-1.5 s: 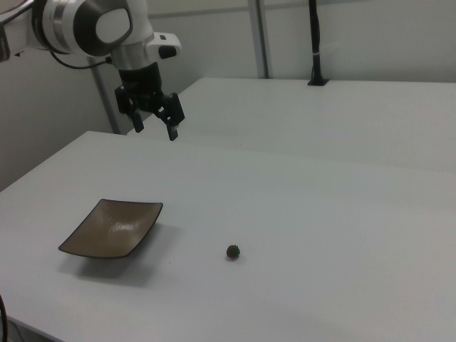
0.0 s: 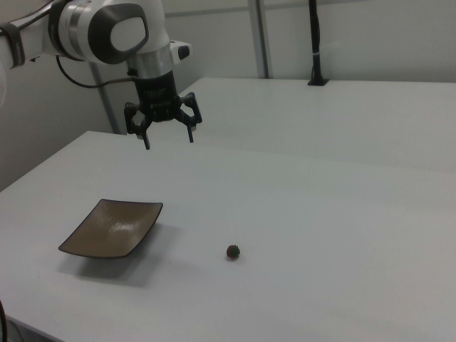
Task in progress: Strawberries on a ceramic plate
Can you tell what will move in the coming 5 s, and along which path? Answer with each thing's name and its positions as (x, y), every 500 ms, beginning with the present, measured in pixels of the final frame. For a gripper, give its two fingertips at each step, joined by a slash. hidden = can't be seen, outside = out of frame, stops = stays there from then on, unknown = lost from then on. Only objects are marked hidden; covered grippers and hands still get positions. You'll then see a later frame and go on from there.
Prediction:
small strawberry: (233, 252) (233, 252) (233, 252) (233, 252) (233, 252) (233, 252) (233, 252) (233, 252) (234, 252) (233, 241) (207, 204)
gripper: (191, 141)/(151, 148) (194, 141)/(154, 148) (210, 161)/(171, 166) (232, 185)/(194, 190) (243, 217)/(207, 222) (247, 233)/(216, 239) (246, 245)/(222, 251) (244, 252)/(223, 256) (241, 254)/(229, 256) (242, 248)/(230, 251) (223, 202)/(210, 205)

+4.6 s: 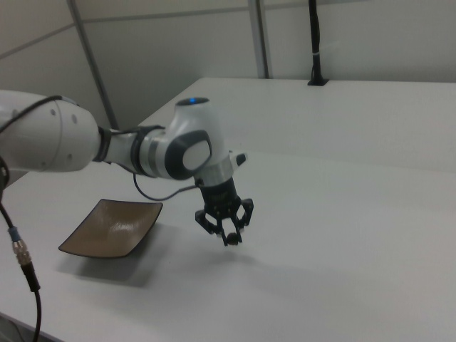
small strawberry: (232, 239) (199, 193) (163, 164) (134, 164) (128, 185) (122, 206) (119, 223) (119, 231) stops
gripper: (241, 242)/(229, 245) (213, 191)/(200, 194) (177, 164)/(163, 166) (134, 163)/(121, 164) (118, 185)/(105, 186) (124, 212)/(112, 213) (127, 226)/(116, 227) (132, 228)/(109, 229) (136, 192)/(108, 189) (149, 148)/(123, 142) (180, 142)/(152, 134)

